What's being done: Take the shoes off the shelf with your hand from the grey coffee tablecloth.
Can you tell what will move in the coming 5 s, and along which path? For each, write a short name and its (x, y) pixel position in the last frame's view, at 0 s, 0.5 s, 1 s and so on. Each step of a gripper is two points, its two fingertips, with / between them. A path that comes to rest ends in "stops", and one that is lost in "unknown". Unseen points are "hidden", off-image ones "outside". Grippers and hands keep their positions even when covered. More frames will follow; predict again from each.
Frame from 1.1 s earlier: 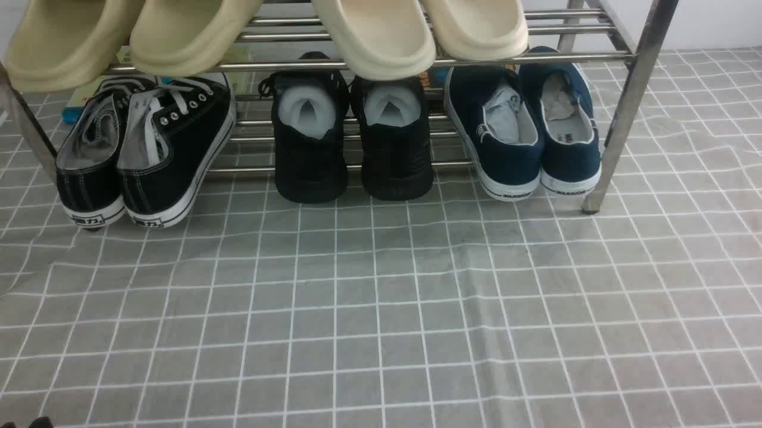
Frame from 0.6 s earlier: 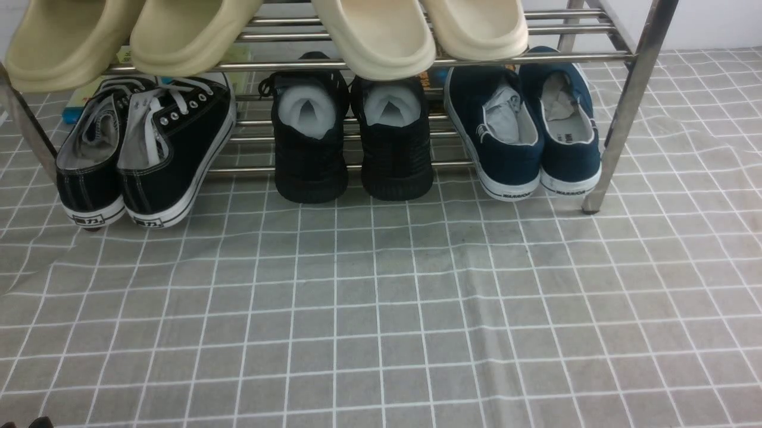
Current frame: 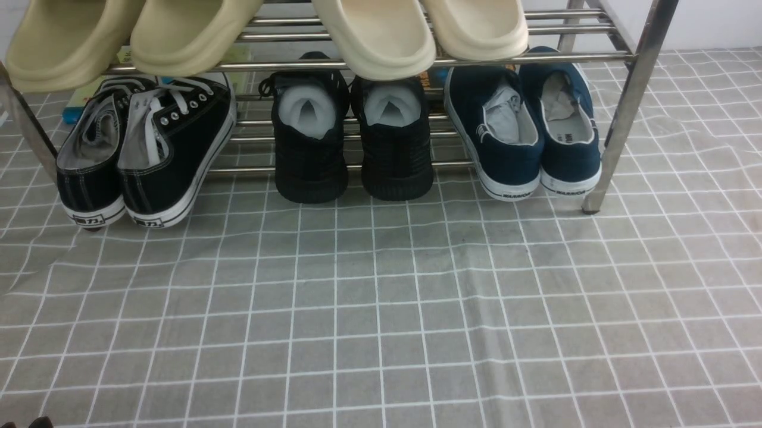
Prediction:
navy slip-on shoe: (495, 128) (495, 128) (495, 128) (495, 128) (495, 128) (495, 128) (508, 141) (528, 213) (550, 305) (504, 281) (481, 283)
robot's right gripper: outside outside outside (654, 299)/(664, 300) (501, 167)/(530, 156) (466, 161)/(500, 137) (496, 173)/(499, 171) (533, 166)/(537, 164) (554, 347)/(558, 343) (473, 307)/(477, 303) (482, 260)/(524, 232)

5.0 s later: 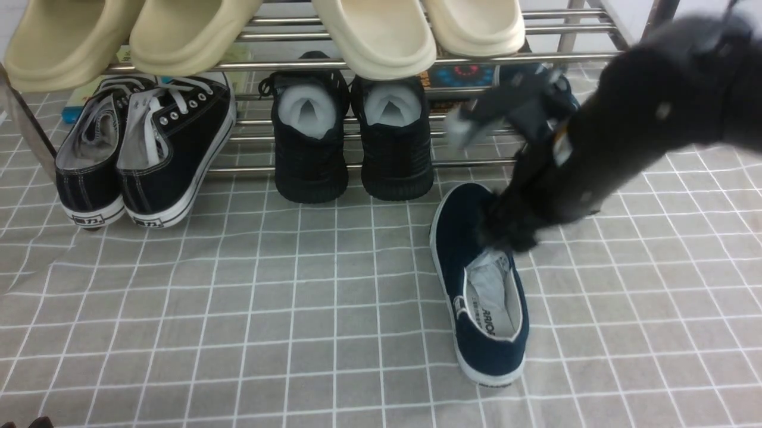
navy slip-on shoe: (555, 130) (557, 133) (563, 141) (606, 259) (594, 279) (573, 276) stops
robot's right gripper: (489, 245)/(533, 215) (538, 144)/(582, 121) (563, 170)/(565, 168) (612, 290)/(616, 288) (576, 279)/(579, 278) (562, 275)/(593, 264) (757, 224)/(757, 224) (738, 233)/(739, 233) (751, 244)/(752, 243) outside outside

